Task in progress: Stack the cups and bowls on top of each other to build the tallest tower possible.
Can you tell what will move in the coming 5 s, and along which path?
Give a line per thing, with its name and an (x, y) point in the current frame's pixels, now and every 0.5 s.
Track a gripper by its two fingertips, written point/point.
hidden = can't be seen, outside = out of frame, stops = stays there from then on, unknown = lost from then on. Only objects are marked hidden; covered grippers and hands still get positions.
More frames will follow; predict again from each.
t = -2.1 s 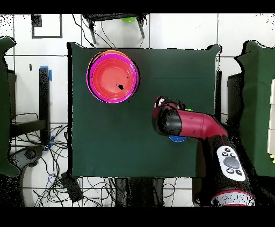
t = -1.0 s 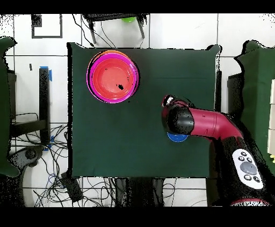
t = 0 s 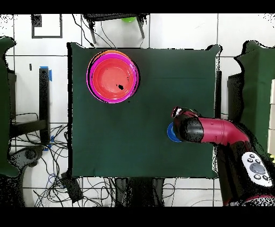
green plastic cup: hidden (186, 116) (185, 116) (181, 115) (180, 114) (180, 114) (181, 114) (181, 113) (176, 111) (172, 108) (169, 104)
gripper: (180, 108)/(188, 111) (176, 110)/(184, 113) (178, 112)/(180, 113) (175, 112)/(175, 112) (172, 111)/(172, 111) (168, 110)/(175, 112) (168, 110)/(175, 112) (169, 107)/(177, 108) (171, 107)/(171, 107) (165, 104)/(165, 104) (163, 99)/(171, 100)

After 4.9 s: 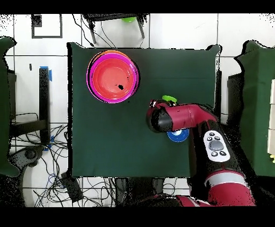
gripper: (161, 100)/(169, 101) (172, 100)/(181, 102) (174, 102)/(183, 104) (173, 99)/(181, 101) (170, 93)/(179, 95) (169, 91)/(177, 93) (169, 89)/(177, 91) (167, 82)/(175, 85) (169, 79)/(177, 82) (168, 80)/(175, 83) (163, 82)/(170, 85)

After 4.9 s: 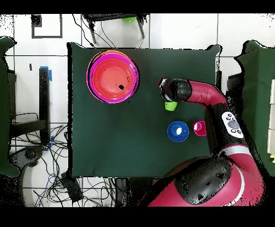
gripper: (163, 83)/(170, 86) (162, 80)/(168, 83) (161, 80)/(168, 83) (162, 76)/(169, 79) (165, 73)/(172, 77) (163, 79)/(170, 82) (160, 85)/(167, 87) (160, 88)/(167, 90) (162, 88)/(169, 90) (165, 83)/(173, 85) (165, 84)/(173, 87)

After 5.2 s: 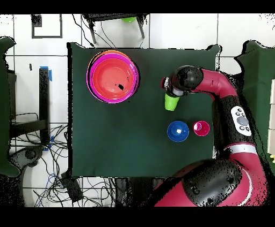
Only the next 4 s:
green plastic cup: (172, 101) (171, 103) (169, 104) (169, 104) (167, 104) hidden hidden (183, 111) (192, 115)
gripper: (164, 88)/(171, 90) (161, 94)/(168, 96) (158, 98)/(165, 100) (164, 96)/(164, 96) (162, 96)/(162, 96) (160, 98)/(160, 98) (162, 98)/(162, 98) (173, 103)/(173, 103) (191, 111)/(191, 111)

